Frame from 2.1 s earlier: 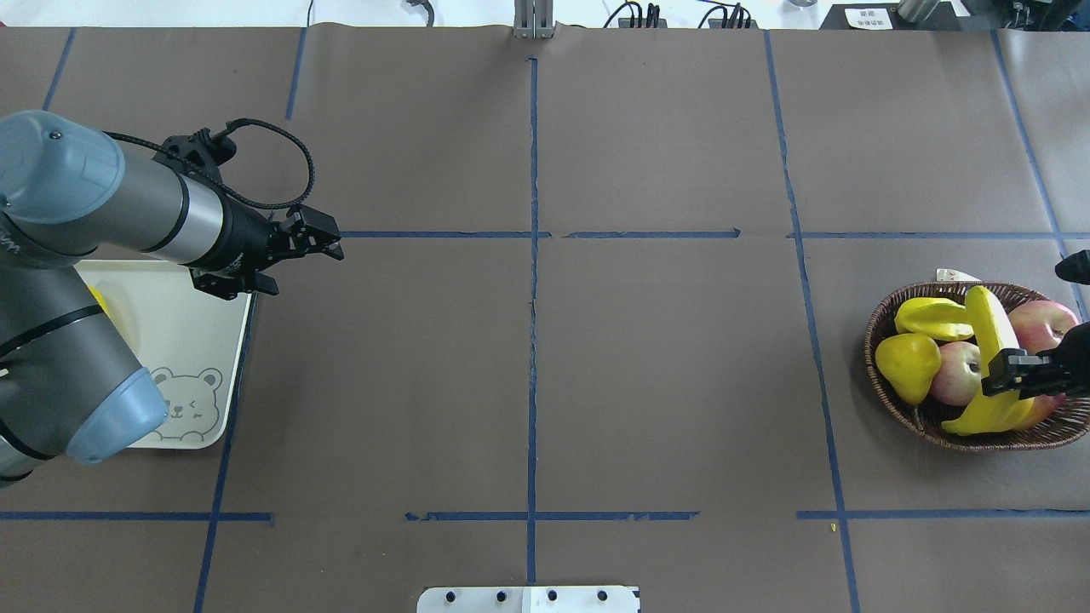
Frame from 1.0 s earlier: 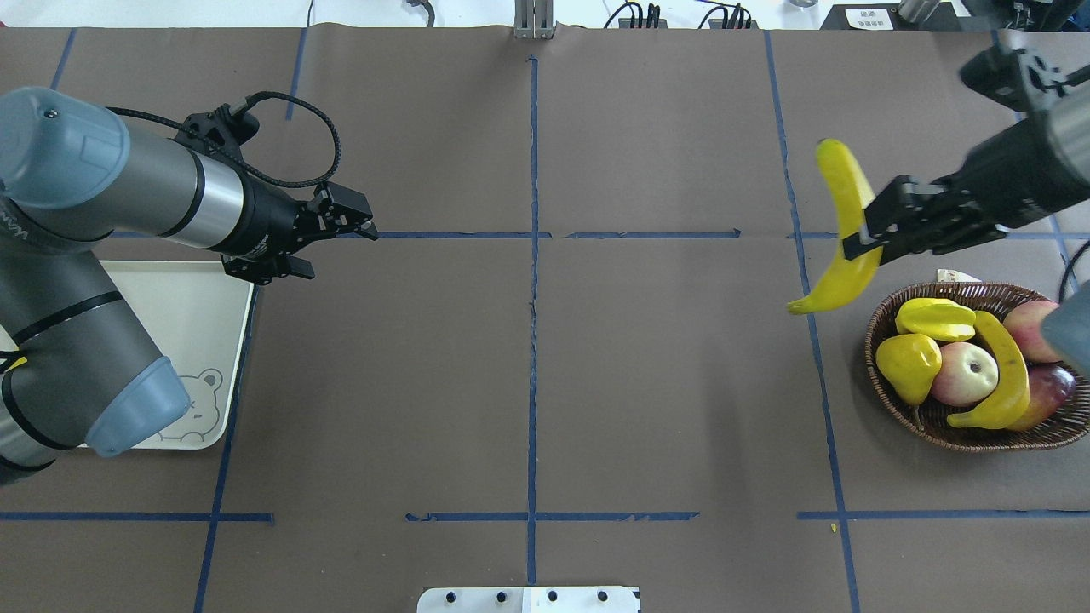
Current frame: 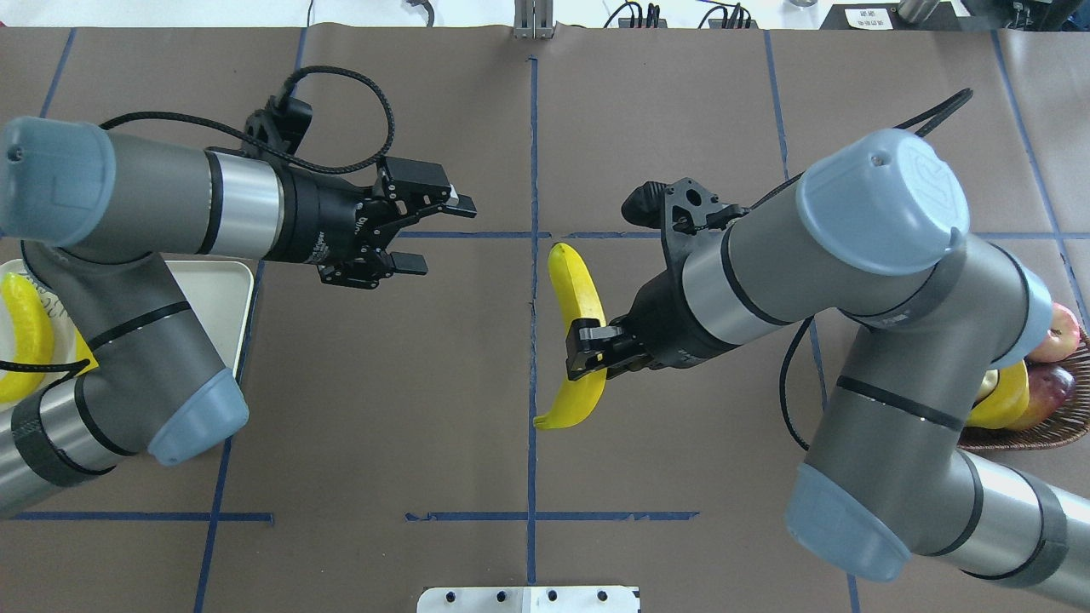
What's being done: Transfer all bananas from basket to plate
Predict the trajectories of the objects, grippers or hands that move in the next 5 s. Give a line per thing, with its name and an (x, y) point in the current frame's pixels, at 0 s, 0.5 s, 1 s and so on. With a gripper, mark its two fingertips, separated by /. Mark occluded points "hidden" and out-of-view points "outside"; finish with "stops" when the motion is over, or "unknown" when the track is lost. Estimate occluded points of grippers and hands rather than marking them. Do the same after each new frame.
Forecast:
yellow banana: (577, 337) (564, 352) (555, 363) (555, 363) (555, 364) (546, 359) (495, 341) (313, 340) (178, 347) (137, 350) (121, 351)
robot's left gripper: (424, 261)/(469, 209) (498, 308)/(546, 260) (519, 324)/(568, 278) (526, 326)/(574, 282) (543, 317)/(568, 295) (546, 314)/(563, 299) (489, 295)/(506, 281) (299, 298)/(318, 289) (177, 316)/(198, 310) (135, 314)/(157, 309) (114, 316)/(153, 308)
robot's right gripper: (573, 368)/(603, 368) (548, 385)/(577, 384) (546, 386)/(576, 385) (546, 387)/(576, 385) (546, 387)/(576, 385) (530, 385)/(598, 383) (534, 366)/(611, 366) (554, 330)/(630, 335) (568, 307)/(644, 315) (574, 300)/(649, 309) (578, 296)/(653, 306)

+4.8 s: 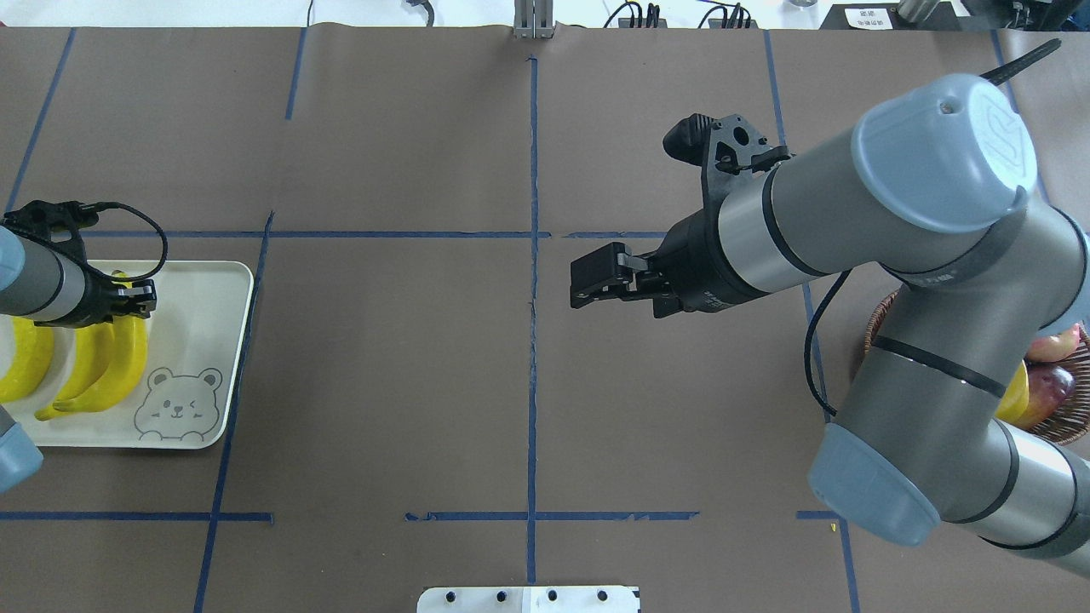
yellow banana: (1000, 375) (1000, 375) (1000, 375) (1000, 375) (1000, 375) (1000, 375) (1000, 375) (1001, 376) (1001, 374) (1024, 357) (1019, 301)
robot's left gripper: (120, 316)/(143, 311) (124, 308)/(190, 294) (218, 288)/(281, 262) (296, 280)/(357, 246) (321, 278)/(381, 242) (324, 281)/(385, 245) stops
robot's right gripper: (575, 299)/(650, 308) (610, 297)/(684, 308) (759, 317)/(831, 330) (920, 364)/(992, 366) (981, 375)/(1041, 390) (1001, 390)/(1061, 409) (988, 400)/(1048, 418) (986, 403)/(1046, 421) (990, 403)/(1021, 412) (1012, 384)/(1038, 392) (1027, 331)/(1051, 340)

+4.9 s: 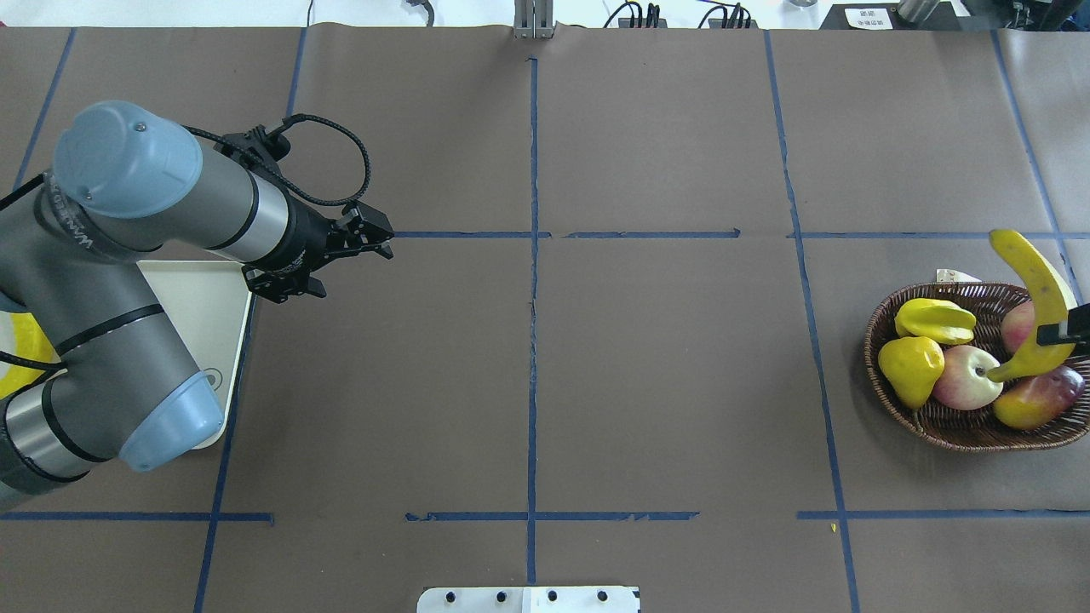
yellow banana: (1039, 306) (868, 275) (650, 292) (570, 313) (514, 330) (507, 333) (501, 331) (439, 316) (335, 307) (255, 322) (184, 335)
robot's left gripper: (324, 288)/(386, 253) (336, 284)/(396, 248) (376, 272)/(429, 228) (427, 273)/(476, 223) (473, 294)/(522, 244) (490, 304)/(530, 267) (505, 293)/(523, 279) (471, 282)/(489, 268) (315, 274)/(335, 264) (217, 304)/(239, 296) (184, 310)/(206, 302)
robot's right gripper: (1033, 340)/(1057, 350) (860, 298)/(882, 303) (649, 323)/(675, 326) (538, 357)/(567, 358) (502, 366)/(533, 368) (496, 366)/(527, 368) (480, 360)/(537, 365) (481, 349)/(555, 356) (509, 322)/(583, 333) (522, 313)/(594, 325) (523, 314)/(596, 325)

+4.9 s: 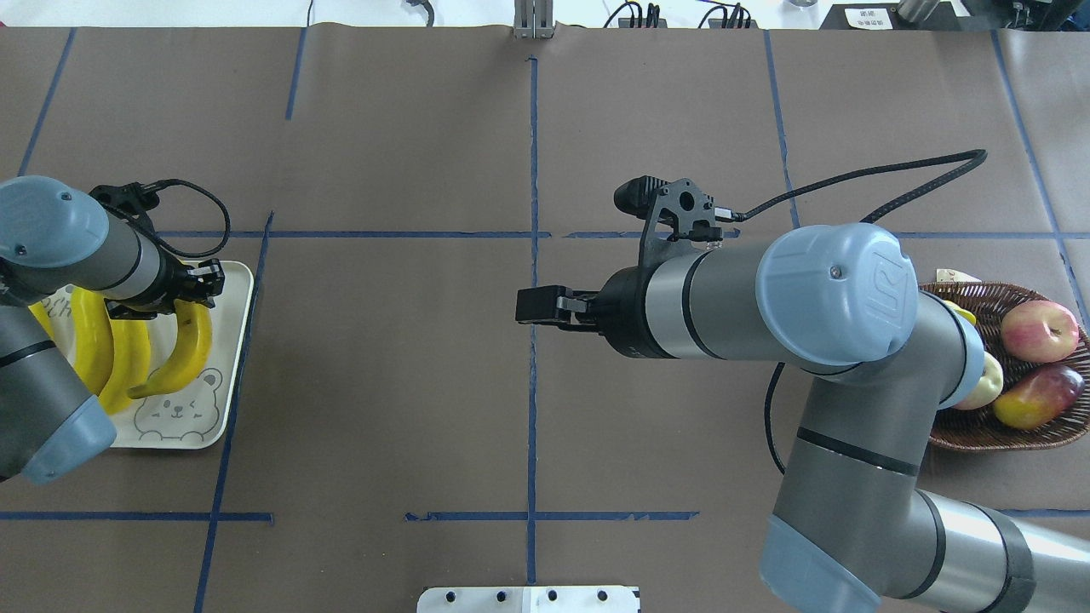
robot's left gripper: (186, 310)/(208, 302) (156, 315)/(213, 297) (102, 268)/(172, 254) outside/(29, 207) outside outside outside outside outside outside outside
robot's right gripper: (523, 314)/(596, 325) (536, 306)/(608, 318) (655, 246)/(726, 253) (886, 187)/(956, 170) outside outside outside outside outside outside outside

